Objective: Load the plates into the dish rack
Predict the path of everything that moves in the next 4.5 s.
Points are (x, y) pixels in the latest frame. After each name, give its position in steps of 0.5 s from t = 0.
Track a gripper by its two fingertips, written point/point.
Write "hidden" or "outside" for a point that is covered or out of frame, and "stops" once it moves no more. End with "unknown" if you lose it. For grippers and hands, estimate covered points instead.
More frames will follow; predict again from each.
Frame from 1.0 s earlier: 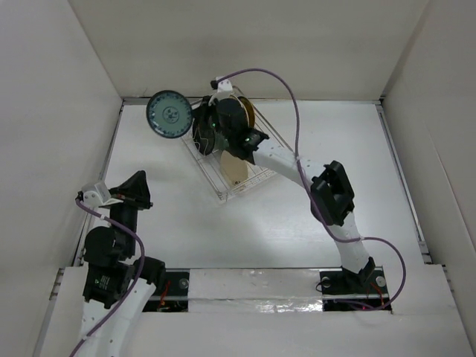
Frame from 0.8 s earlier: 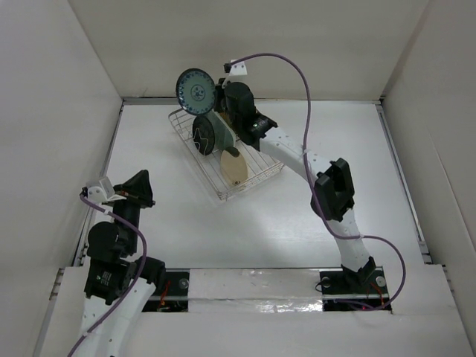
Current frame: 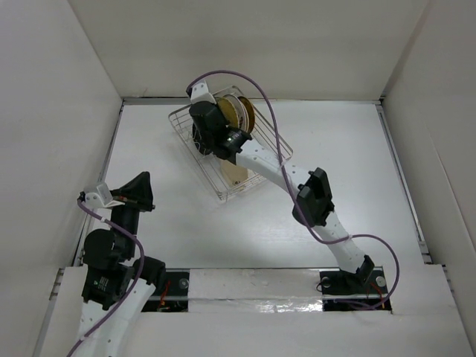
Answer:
cream plate with dark patch: (234, 166) (234, 166) (234, 166) (234, 166) (235, 165) hidden hidden hidden hidden (210, 132)
robot's left gripper: (144, 171)/(146, 171) (144, 172)/(146, 172) (144, 172)/(147, 172) (146, 172)/(148, 171) (147, 171)/(150, 170) (149, 170)/(151, 170) (150, 170)/(152, 169) (151, 169)/(153, 169) (149, 169)/(156, 168) (141, 169)/(169, 165)
robot's right gripper: (217, 109)/(217, 109) (210, 125)/(210, 125) (222, 132)/(222, 132) (239, 164)/(250, 160) (246, 163)/(246, 163) (234, 120)/(234, 120) (227, 109)/(227, 109) (218, 118)/(218, 118) (215, 125)/(235, 118) (288, 145)/(314, 147)

